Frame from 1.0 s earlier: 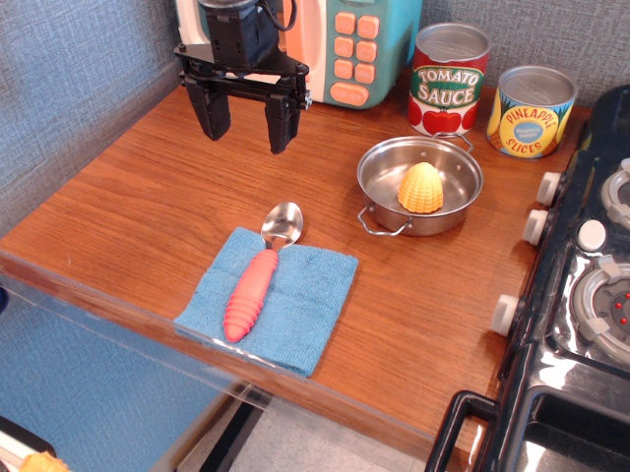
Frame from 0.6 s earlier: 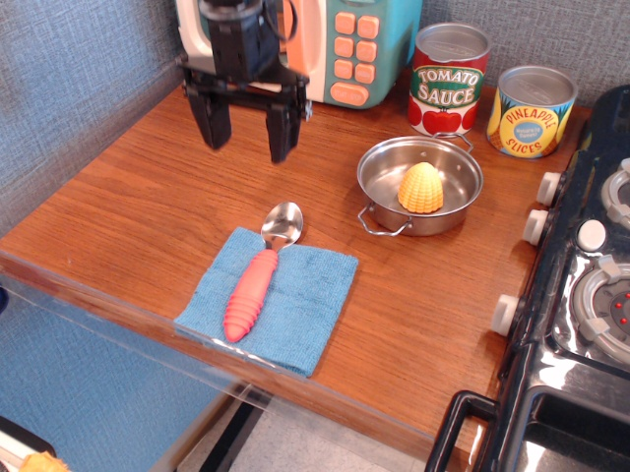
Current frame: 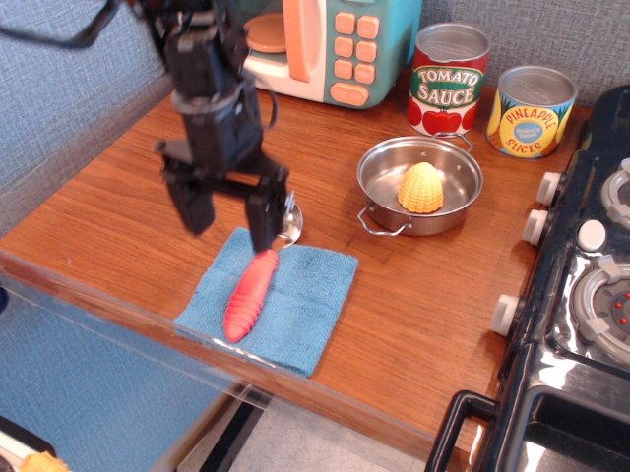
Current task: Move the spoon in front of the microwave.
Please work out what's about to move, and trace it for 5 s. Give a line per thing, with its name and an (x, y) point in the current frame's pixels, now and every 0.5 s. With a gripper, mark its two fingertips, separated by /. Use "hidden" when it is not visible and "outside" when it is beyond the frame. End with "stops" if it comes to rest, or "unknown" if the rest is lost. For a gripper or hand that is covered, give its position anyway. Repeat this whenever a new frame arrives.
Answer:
black robot gripper: (199, 232)/(263, 251) (209, 259)/(271, 284) (215, 274)/(277, 302) (220, 283)/(269, 305) (225, 292)/(262, 308) (222, 290)/(266, 309) (217, 289)/(276, 315) (220, 279)/(276, 305) (232, 283)/(261, 296) (231, 284)/(260, 297) (216, 282)/(278, 311)

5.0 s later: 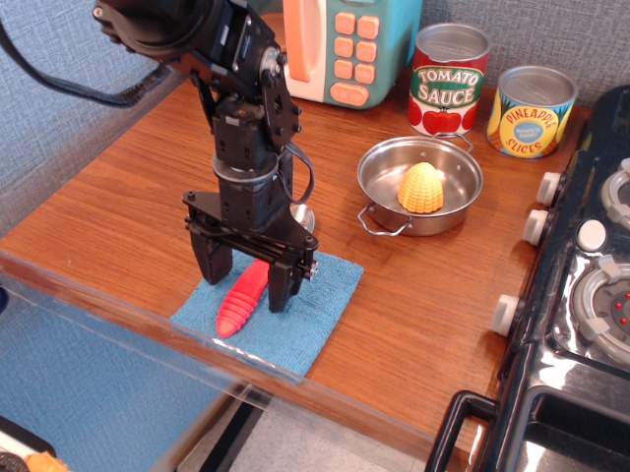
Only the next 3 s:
red-handled spoon: (262, 270) (262, 265) (264, 239) (244, 135) (245, 147) stops
black robot gripper: (216, 282)/(278, 311) (228, 283)/(263, 298) (229, 254)/(261, 266) (212, 150)/(241, 158) (215, 155)/(240, 164) (197, 125)/(241, 140) (187, 107)/(241, 126)

